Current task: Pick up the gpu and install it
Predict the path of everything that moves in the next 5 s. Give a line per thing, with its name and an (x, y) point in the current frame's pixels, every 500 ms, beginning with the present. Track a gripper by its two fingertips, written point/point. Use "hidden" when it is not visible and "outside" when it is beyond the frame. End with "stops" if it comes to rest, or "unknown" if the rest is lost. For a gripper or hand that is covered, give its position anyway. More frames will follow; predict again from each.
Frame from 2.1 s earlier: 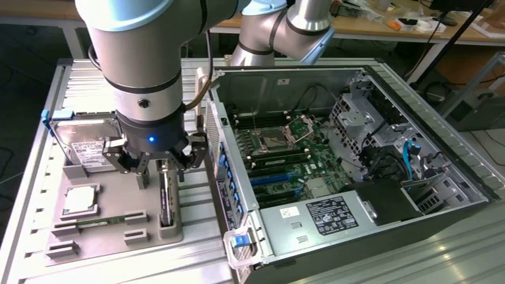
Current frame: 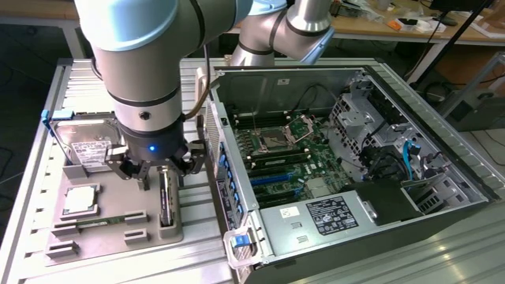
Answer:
gripper: (179, 183)/(149, 186) (180, 185)/(149, 188) (180, 187)/(150, 191) (180, 188)/(150, 191) (176, 189)/(155, 191) (172, 189)/(158, 191) stops

